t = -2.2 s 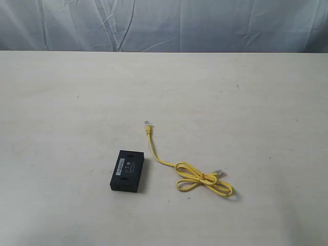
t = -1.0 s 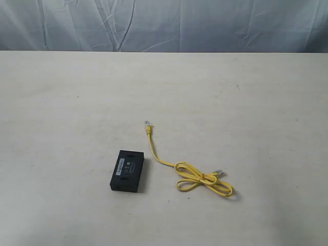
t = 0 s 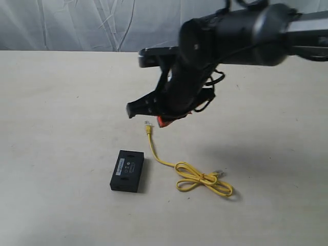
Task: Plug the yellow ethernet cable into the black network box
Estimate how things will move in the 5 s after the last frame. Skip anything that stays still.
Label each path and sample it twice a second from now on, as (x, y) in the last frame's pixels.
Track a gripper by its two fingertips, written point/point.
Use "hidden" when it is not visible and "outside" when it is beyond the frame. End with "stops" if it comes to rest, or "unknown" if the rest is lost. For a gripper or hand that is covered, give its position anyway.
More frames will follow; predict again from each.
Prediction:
yellow ethernet cable: (193, 173) (193, 173) (199, 171) (215, 173) (237, 178) (225, 188) (216, 191) (219, 186) (228, 180) (222, 196) (217, 199)
robot's left gripper: outside outside outside outside outside outside outside outside outside (114, 125)/(114, 125) (127, 151)/(127, 151)
robot's right gripper: (160, 123)/(160, 123) (147, 133)/(150, 132) (150, 142)/(157, 140) (165, 129)/(166, 128) (185, 178)/(185, 177) (172, 197)/(173, 196) (158, 198)/(159, 197) (160, 183)/(161, 182) (176, 176)/(177, 174) (166, 205)/(167, 203) (161, 205)/(162, 203)

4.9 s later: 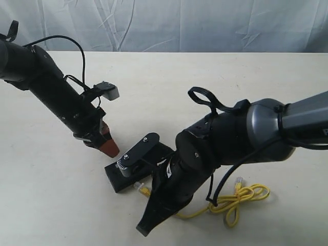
yellow ethernet cable: (217, 199) (219, 199) (219, 199) (220, 199) (224, 198) (229, 197) (234, 196) (233, 196) (232, 195) (230, 194) (228, 193)
robot's left gripper: (126, 150)/(126, 150) (127, 151)/(127, 151) (130, 161)/(130, 161) (129, 162)/(129, 162) (129, 163)/(129, 163) (129, 164)/(129, 164) (128, 163)/(128, 163) (130, 160)/(130, 160) stops
robot's right gripper: (159, 206)/(160, 205) (162, 204)/(163, 203) (160, 203)/(161, 202) (161, 198)/(162, 196) (167, 194)/(168, 193) (173, 194)/(174, 193) (177, 193)/(178, 192) (175, 192)/(176, 191) (172, 196)/(173, 194) stops

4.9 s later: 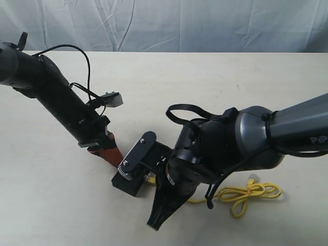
robot's left gripper: (132, 161)/(132, 161) (131, 160)/(131, 160) (74, 92)/(75, 92) outside outside outside outside outside outside outside outside
robot's right gripper: (172, 194)/(172, 192) (165, 192)/(166, 190) (197, 133)/(198, 133) (327, 86)/(327, 86) outside outside outside outside outside stops

